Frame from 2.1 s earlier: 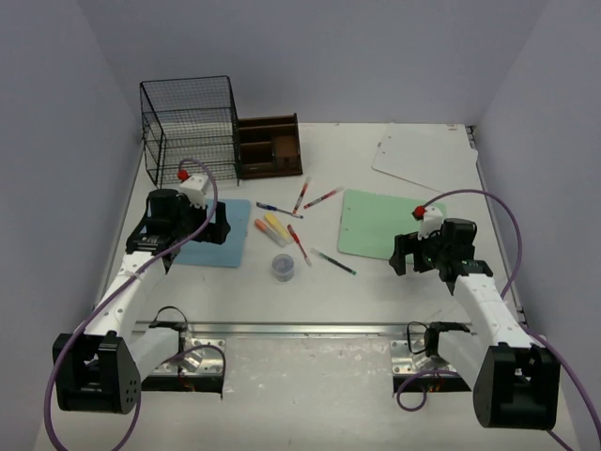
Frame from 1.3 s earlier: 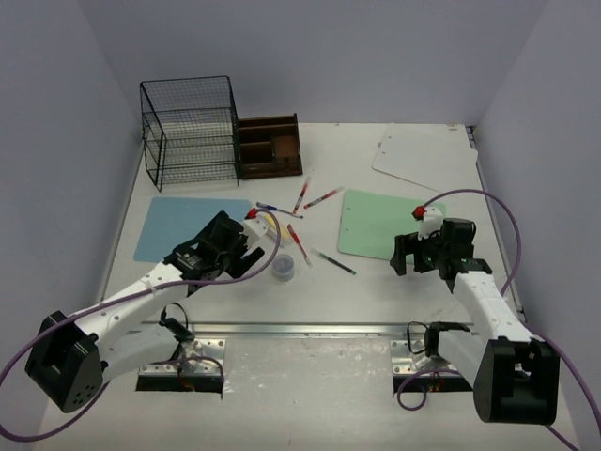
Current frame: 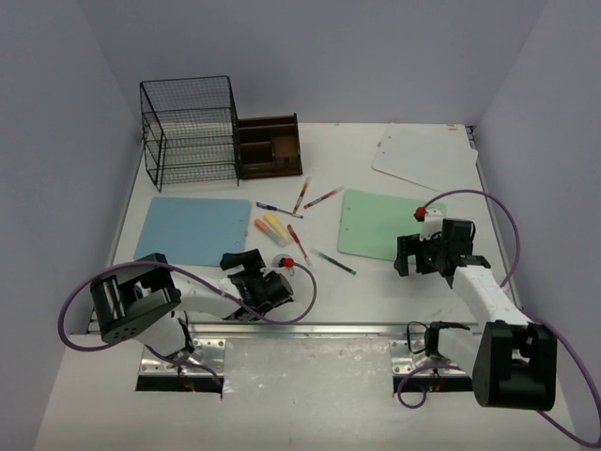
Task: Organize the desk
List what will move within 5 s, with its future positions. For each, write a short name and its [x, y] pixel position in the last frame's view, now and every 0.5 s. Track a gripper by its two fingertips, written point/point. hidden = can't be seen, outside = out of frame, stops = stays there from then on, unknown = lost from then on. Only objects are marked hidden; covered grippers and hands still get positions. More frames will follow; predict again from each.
blue clipboard: [193, 231] [193, 231] [191, 230] [191, 229] [197, 234] [210, 229] [225, 221] [229, 227] [232, 232] [233, 230] [238, 225]
robot's left gripper: [227, 255]/[237, 276] [233, 250]/[244, 269] [224, 246]/[234, 261] [232, 258]/[232, 258] [237, 252]/[237, 252] [236, 238]/[236, 238] [223, 237]/[223, 237] [222, 243]/[222, 243] [220, 242]/[220, 242] [206, 228]/[222, 250] [209, 217]/[225, 250]
robot's right gripper: [394, 264]/[422, 259] [394, 265]/[422, 259] [395, 265]/[423, 259] [395, 265]/[423, 260] [394, 240]/[422, 228] [381, 219]/[397, 191] [317, 228]/[316, 191] [273, 222]/[266, 188] [271, 225]/[265, 205] [264, 212]/[264, 212] [264, 209]/[264, 209]

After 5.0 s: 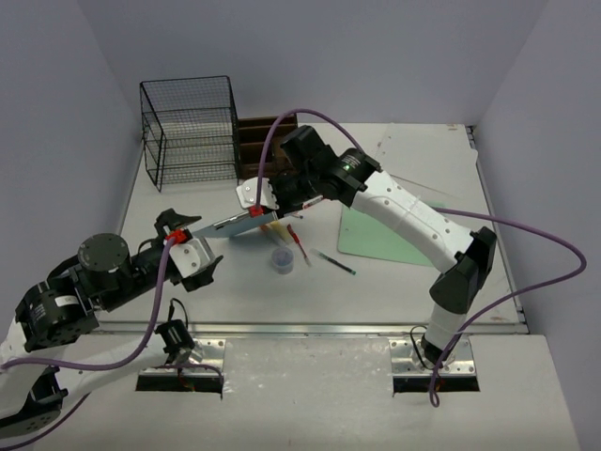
blue clipboard: [238, 225] [250, 226] [257, 234] [256, 239] [258, 241] [250, 239] [216, 217] [212, 161] [197, 98] [171, 81] [172, 92]
robot's left gripper: [209, 217]/[226, 250] [232, 225]/[242, 255] [238, 228]/[247, 255] [239, 227]/[247, 250] [246, 240]/[249, 250] [247, 247]/[247, 249] [206, 221]/[207, 223] [228, 172]/[228, 174] [191, 82]/[192, 84] [143, 75]/[144, 77] [155, 87]/[155, 89]
robot's right gripper: [264, 209]/[264, 209] [266, 214]/[266, 214] [271, 221]/[271, 221] [269, 230]/[269, 230] [267, 235]/[267, 235] [270, 250]/[261, 226] [278, 224]/[276, 179] [307, 197]/[317, 157] [314, 202]/[323, 164] [314, 207]/[323, 170] [314, 207]/[323, 171]

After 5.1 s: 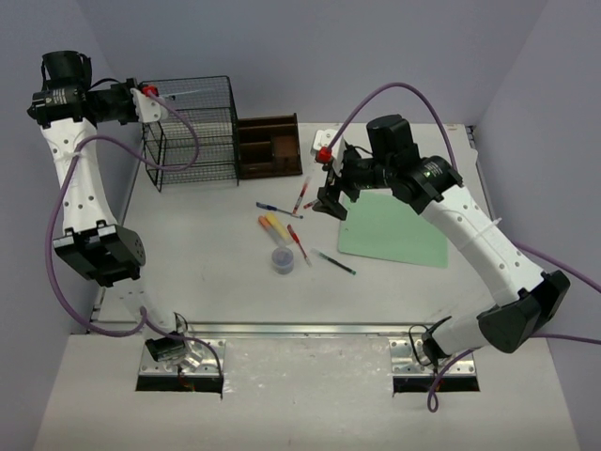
blue clipboard: [174, 96] [181, 111] [182, 113] [187, 109] [188, 109] [188, 109] [188, 109] [185, 106] [181, 96] [182, 90] [184, 90]
robot's left gripper: [157, 96]/[158, 97] [160, 111]/[160, 112] [160, 98]/[164, 113] [153, 65]/[164, 87] [156, 53]/[173, 73] [147, 83]/[147, 83] [167, 138]/[167, 138] [182, 95]/[182, 95] [175, 64]/[178, 64] [170, 53]/[180, 54] [157, 36]/[185, 39]
robot's right gripper: [314, 207]/[323, 171] [315, 208]/[324, 173] [313, 210]/[321, 176] [312, 211]/[320, 178] [312, 212]/[320, 178] [315, 212]/[324, 181] stops

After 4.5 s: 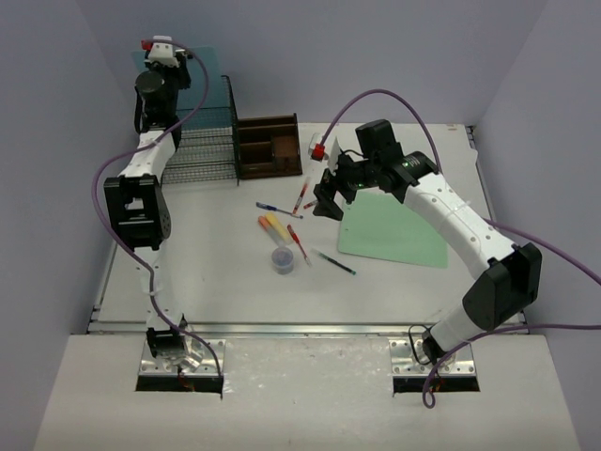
robot's left gripper: [170, 53]/[180, 54] [157, 36]/[185, 39] [160, 35]/[194, 39] [138, 34]/[181, 47] [158, 146]/[193, 156] [162, 161]/[198, 170] [168, 167]/[202, 175] [170, 170]/[204, 177] [173, 175]/[206, 183] [170, 176]/[204, 183] [165, 182]/[199, 188]
robot's right gripper: [314, 211]/[324, 182] [313, 213]/[323, 184] [315, 209]/[326, 180] [337, 198]/[354, 176] [361, 246]/[377, 223] [363, 261]/[374, 237] [349, 276]/[355, 247] [338, 270]/[343, 241] [330, 242]/[341, 216] [328, 244]/[339, 226] [335, 247]/[348, 229]

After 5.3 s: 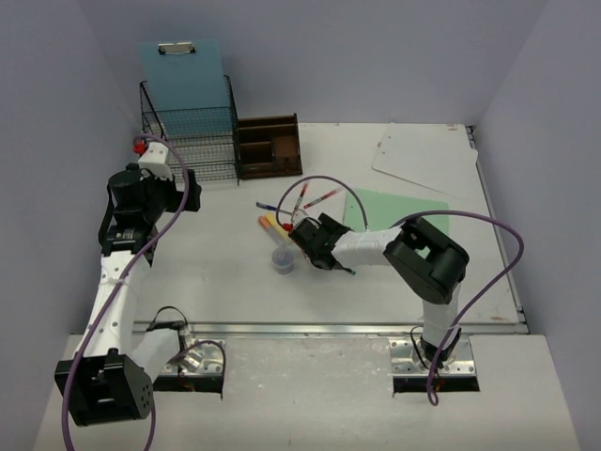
green clipboard: [395, 226] [404, 225] [410, 225] [410, 232] [391, 223] [364, 211] [336, 199] [340, 199] [342, 198] [338, 166] [236, 117]
robot's left gripper: [163, 182]/[197, 188] [164, 180]/[198, 185] [162, 174]/[197, 179] [170, 158]/[204, 169] [193, 158]/[220, 183] [241, 170]/[250, 204] [299, 172]/[297, 200] [323, 183]/[320, 203] [330, 192]/[330, 194] [316, 175]/[316, 176] [212, 109]/[212, 110]
robot's right gripper: [339, 244]/[348, 230] [350, 244]/[359, 232] [365, 249]/[365, 249] [372, 260]/[372, 260] [358, 223]/[358, 223] [360, 212]/[360, 212] [355, 199]/[355, 199] [355, 199]/[355, 199] [355, 198]/[355, 198] [354, 211]/[372, 173] [359, 213]/[381, 177]

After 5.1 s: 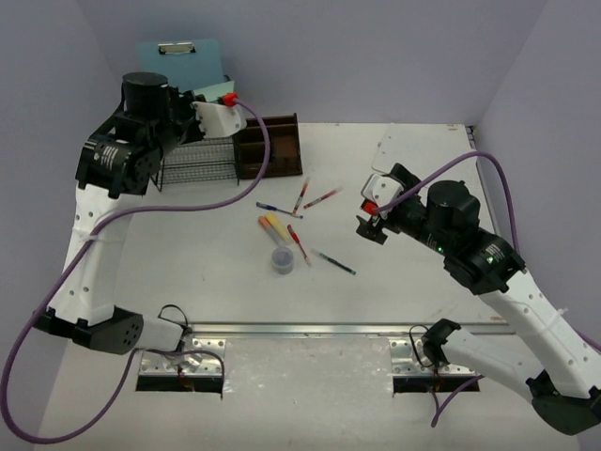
green clipboard: [199, 103] [191, 128] [192, 139] [193, 143] [192, 137] [191, 125] [190, 114] stops
robot's left gripper: [182, 108]/[183, 109] [161, 113]/[161, 114] [180, 132]/[180, 133] [182, 132]/[182, 133] [182, 109]/[186, 126] [168, 73]/[181, 94] [160, 47]/[177, 66] [158, 42]/[179, 60] [129, 27]/[170, 51] [162, 102]/[194, 120] [167, 105]/[199, 123]
robot's right gripper: [358, 214]/[379, 179] [355, 218]/[375, 184] [353, 220]/[373, 186] [351, 222]/[370, 188] [349, 222]/[368, 189] [348, 223]/[366, 190] [344, 225]/[362, 191] [344, 223]/[362, 189] [370, 188]/[394, 167] [366, 192]/[378, 170] [361, 173]/[370, 152]

